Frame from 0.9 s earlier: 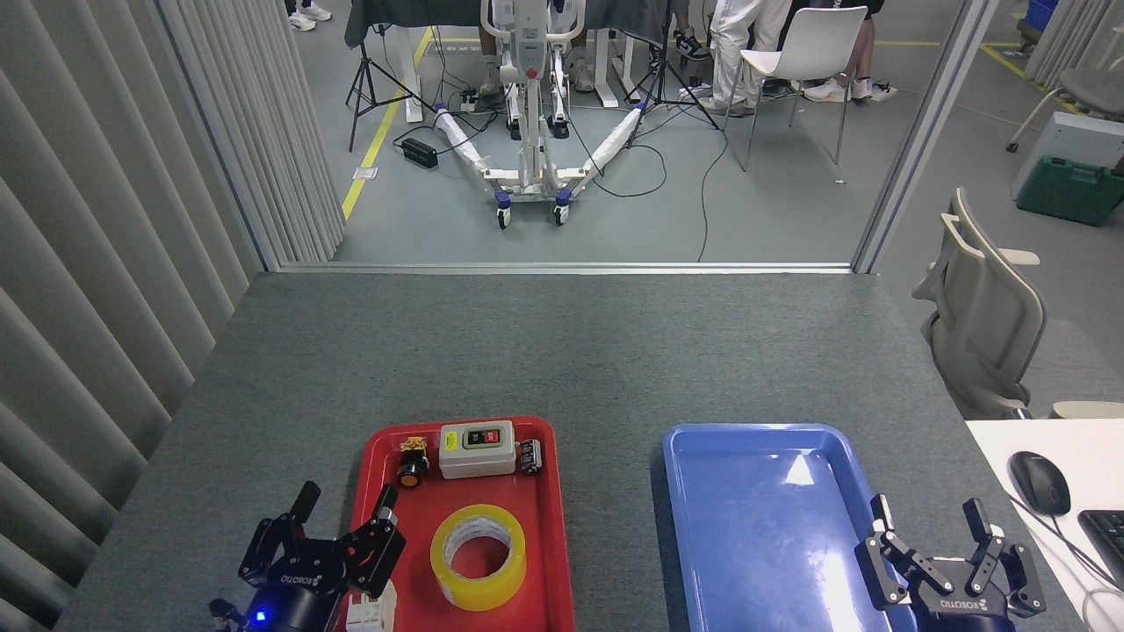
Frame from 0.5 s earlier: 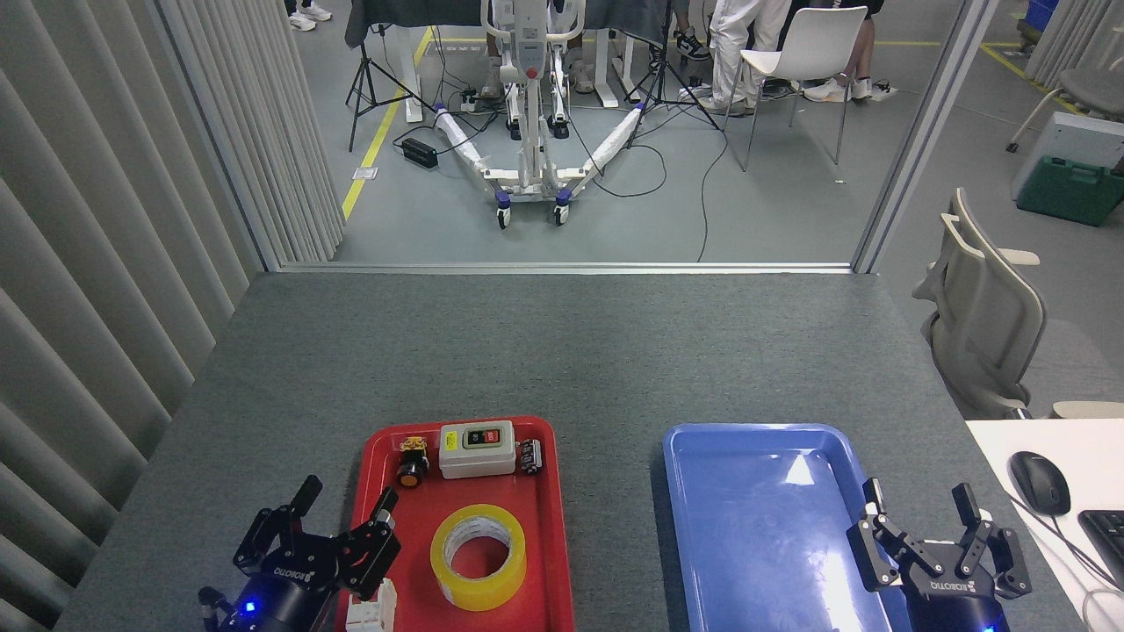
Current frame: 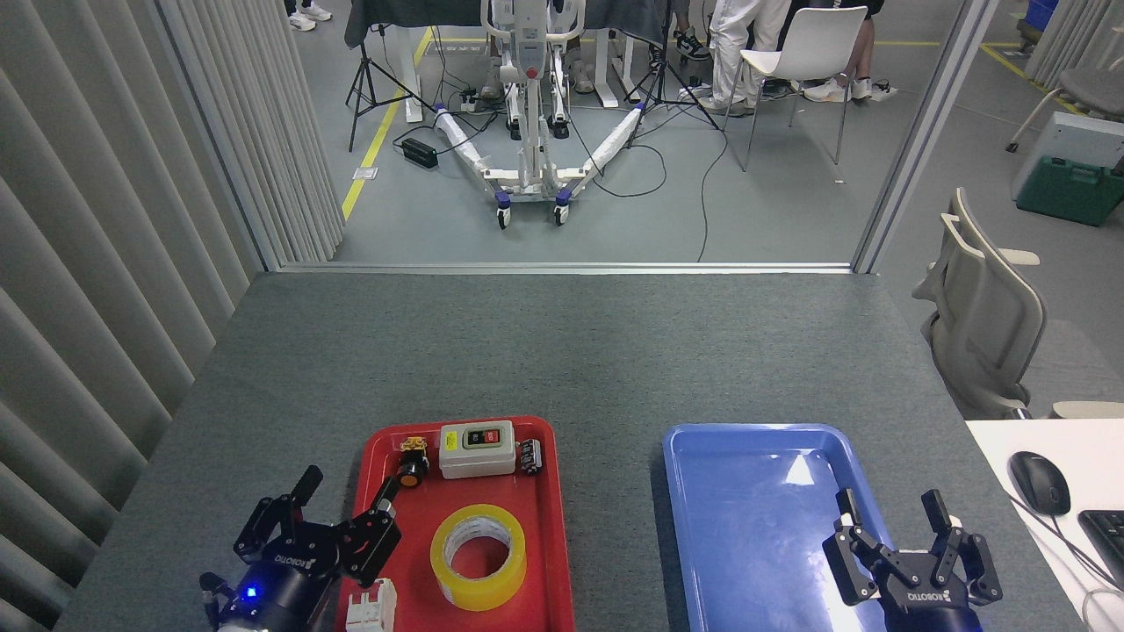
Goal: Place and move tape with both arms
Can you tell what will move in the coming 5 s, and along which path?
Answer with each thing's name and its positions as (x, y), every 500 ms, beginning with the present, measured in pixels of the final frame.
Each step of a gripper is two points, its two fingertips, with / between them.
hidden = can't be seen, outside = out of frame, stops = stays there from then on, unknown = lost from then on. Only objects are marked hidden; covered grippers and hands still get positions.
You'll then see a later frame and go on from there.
yellow tape roll: (478, 557) (478, 557) (478, 557) (478, 557) (478, 557) (478, 557) (485, 553) (527, 528) (624, 532) (667, 536) (669, 538)
robot's left gripper: (326, 465)/(395, 476) (342, 454)/(409, 465) (356, 480)/(420, 504) (402, 510)/(458, 530) (406, 534)/(459, 552) (422, 523)/(473, 537) (455, 539)/(455, 539) (487, 520)/(487, 520) (645, 509)/(645, 509) (667, 525)/(667, 525) (667, 525)/(667, 525)
robot's right gripper: (922, 491)/(843, 491) (894, 510)/(816, 511) (881, 521)/(802, 524) (876, 525)/(798, 527) (886, 527)/(809, 528) (886, 529)/(806, 531) (887, 538)/(807, 540) (880, 538)/(800, 543) (846, 535)/(773, 554) (843, 555)/(785, 614) (750, 573)/outside

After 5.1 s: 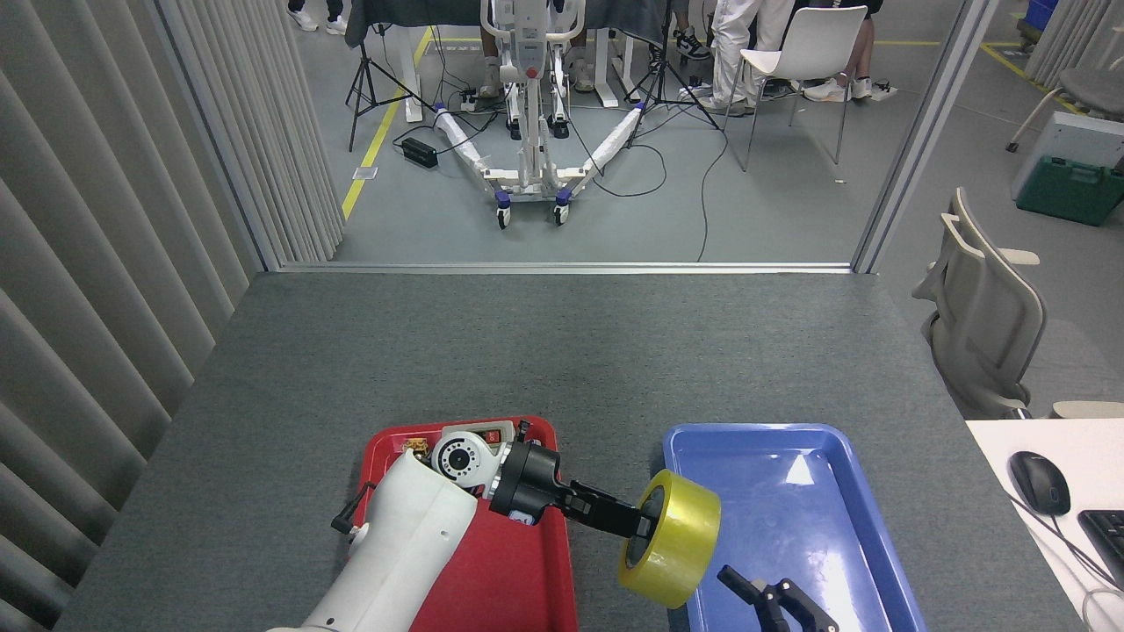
yellow tape roll: (669, 539) (680, 571) (739, 576) (808, 514) (815, 519) (801, 535) (786, 542) stops
robot's left gripper: (667, 527)/(667, 527) (675, 559)/(675, 559) (643, 504)/(653, 515) (462, 453)/(482, 470) (410, 463)/(467, 481) (384, 461)/(455, 477) (333, 459)/(407, 469) (357, 446)/(430, 462) (340, 449)/(413, 463) (323, 449)/(397, 461) (310, 457)/(379, 456)
robot's right gripper: (712, 574)/outside (637, 608)/(633, 615) (693, 601)/(693, 601) (760, 521)/(758, 522) (770, 529)/(770, 529) (760, 542)/(760, 542) (805, 550)/(737, 557) (827, 498)/(756, 500) (880, 466)/(799, 468) (878, 478)/(797, 480) (875, 485)/(795, 487)

